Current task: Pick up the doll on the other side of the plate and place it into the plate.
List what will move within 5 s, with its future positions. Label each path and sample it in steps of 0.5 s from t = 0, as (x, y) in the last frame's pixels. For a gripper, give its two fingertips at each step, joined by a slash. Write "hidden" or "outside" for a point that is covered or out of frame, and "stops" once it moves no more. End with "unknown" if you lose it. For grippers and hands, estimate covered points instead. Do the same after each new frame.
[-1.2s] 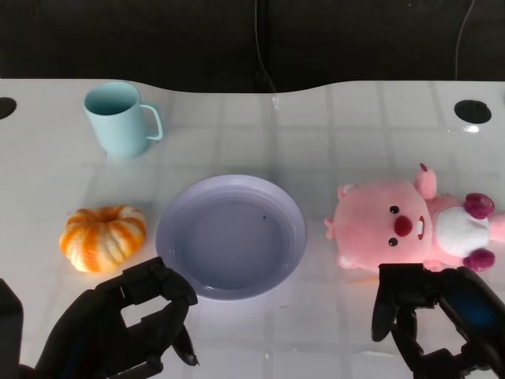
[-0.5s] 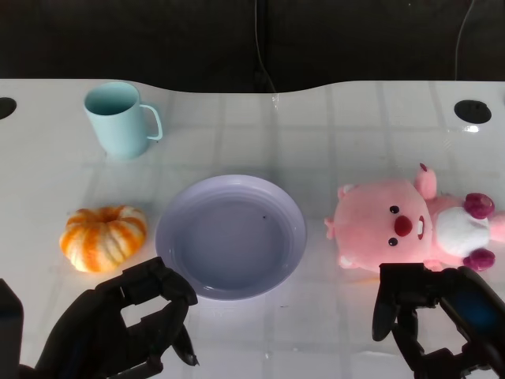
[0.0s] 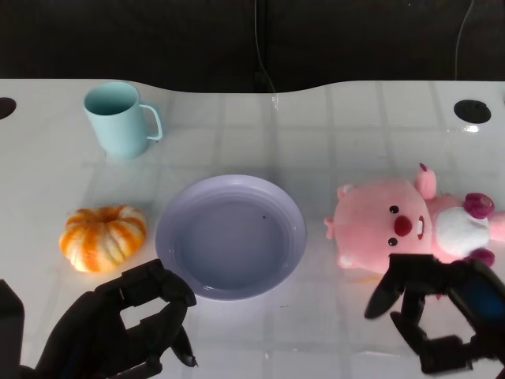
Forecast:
pink plush doll: (415, 228) (415, 228) (415, 228) (415, 228) (415, 224) (415, 220) (412, 213) (404, 209) (399, 209) (396, 211) (382, 202)
left gripper: (181, 302)/(195, 366) (180, 302)/(194, 365) (175, 299)/(190, 363) (175, 296)/(190, 360) (174, 296)/(189, 360) stops
right gripper: (393, 313)/(368, 317) (406, 290)/(376, 232) (436, 280)/(424, 172) (446, 268)/(436, 169) (440, 260)/(428, 174) (435, 251)/(421, 179) (430, 242)/(414, 177) (422, 236)/(405, 174) (415, 235)/(399, 176) (408, 234)/(395, 176) (394, 226)/(382, 164)

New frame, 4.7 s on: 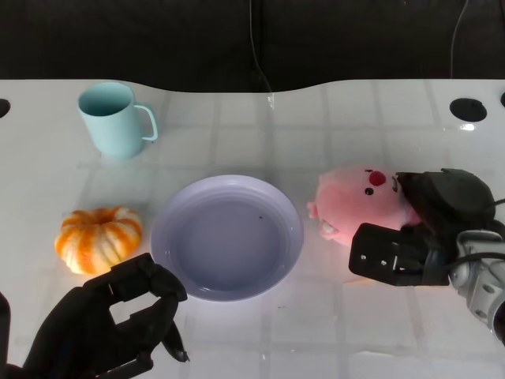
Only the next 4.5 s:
pink plush doll: (396, 211) (372, 196) (349, 180) (311, 169) (254, 188) (234, 205) (233, 210) stops
right gripper: (406, 233)/(395, 176) (386, 222)/(373, 155) (367, 210)/(351, 135) (333, 201)/(314, 118) (274, 213)/(253, 136) (259, 227)/(234, 156) (268, 237)/(242, 161) (280, 247)/(256, 161) (315, 263)/(292, 224) (374, 301)/(354, 303)

